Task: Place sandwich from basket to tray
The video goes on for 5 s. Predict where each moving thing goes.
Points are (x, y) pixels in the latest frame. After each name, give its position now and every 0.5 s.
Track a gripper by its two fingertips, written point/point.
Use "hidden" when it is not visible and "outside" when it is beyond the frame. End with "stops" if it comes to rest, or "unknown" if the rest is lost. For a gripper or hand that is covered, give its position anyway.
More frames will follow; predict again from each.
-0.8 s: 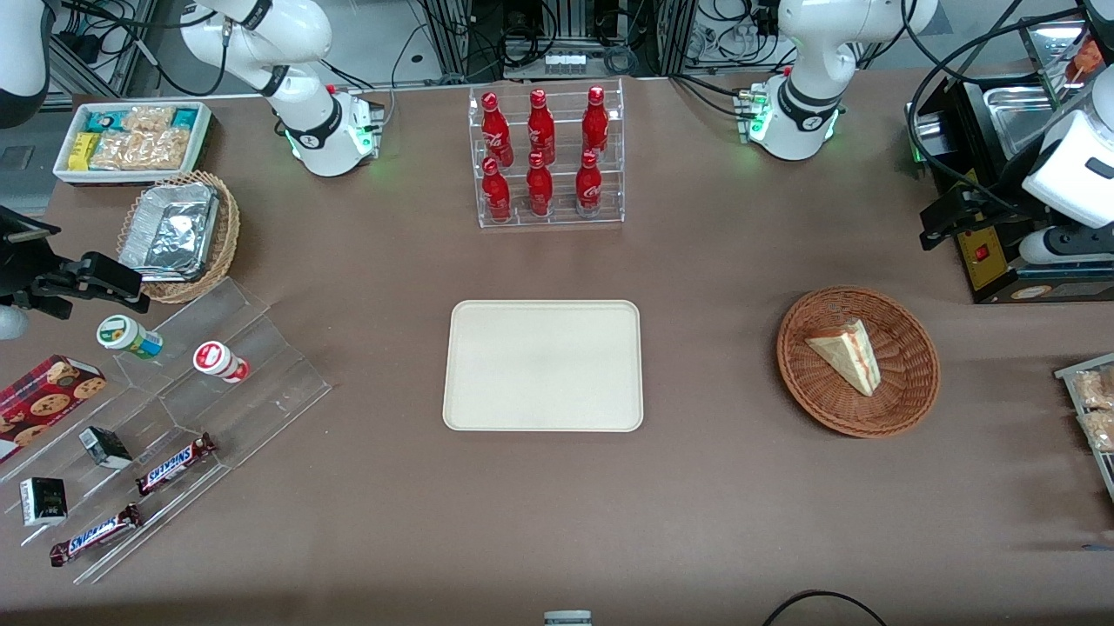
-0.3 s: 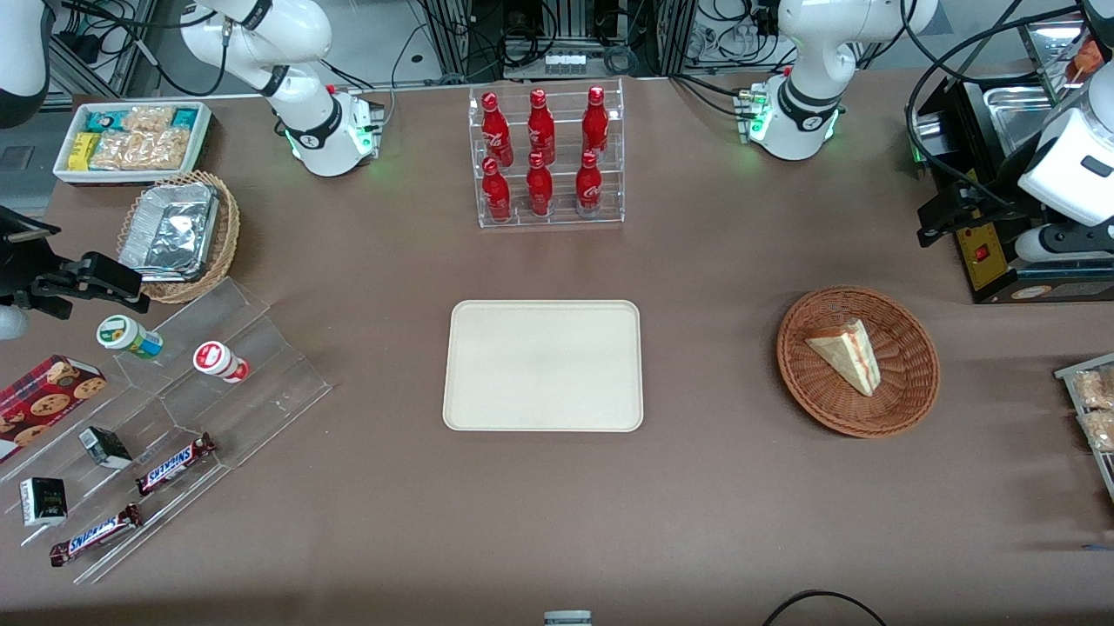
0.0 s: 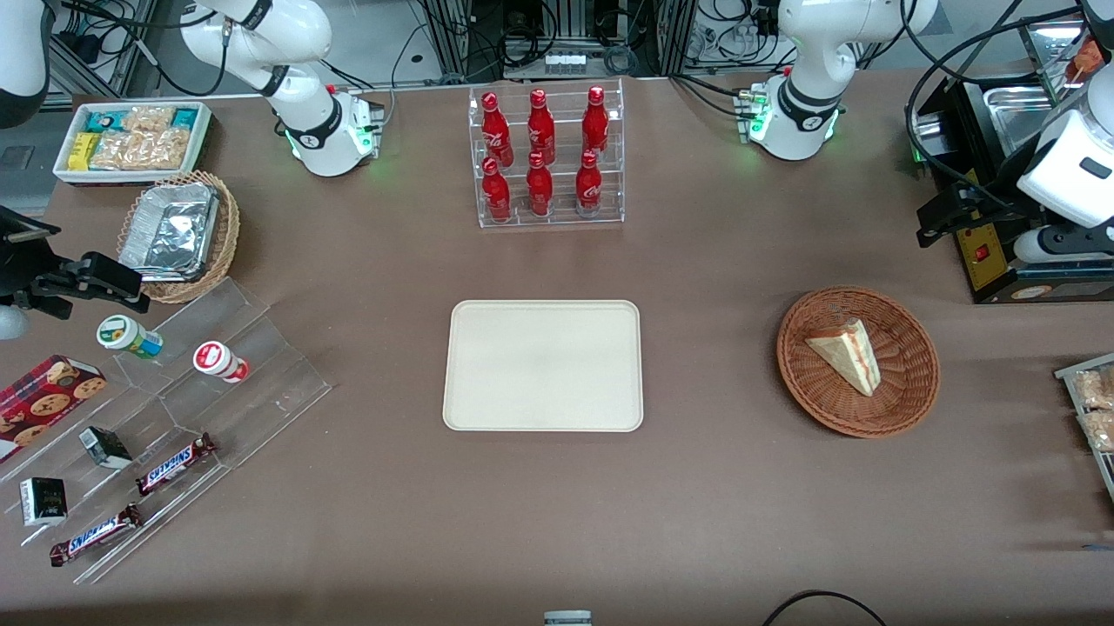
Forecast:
triangular sandwich: (848, 355) (848, 355) (848, 355) (848, 355) (848, 355) (848, 355) (848, 355) (819, 355) (740, 360) (657, 368) (607, 370)
gripper: (922, 242)/(995, 237) (913, 264)/(984, 259) (915, 318)/(976, 308) (884, 361)/(930, 342) (865, 372)/(901, 343) (845, 368)/(879, 340) (834, 356)/(856, 339) (831, 346)/(843, 339) (736, 343)/(750, 341) (644, 342)/(656, 343) (609, 356)/(621, 357)

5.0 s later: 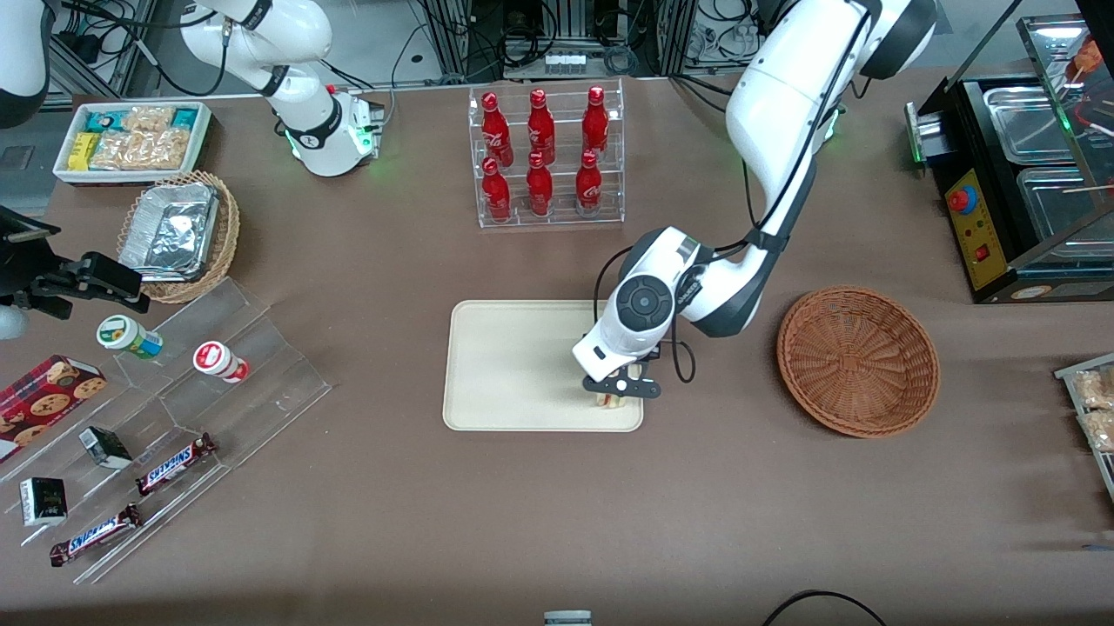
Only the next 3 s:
gripper: (610, 356)/(622, 357) (600, 355)/(614, 356) (586, 357)/(624, 360) (621, 370)/(672, 366) (738, 361)/(795, 352) (851, 312)/(912, 299) (907, 257)/(977, 246)

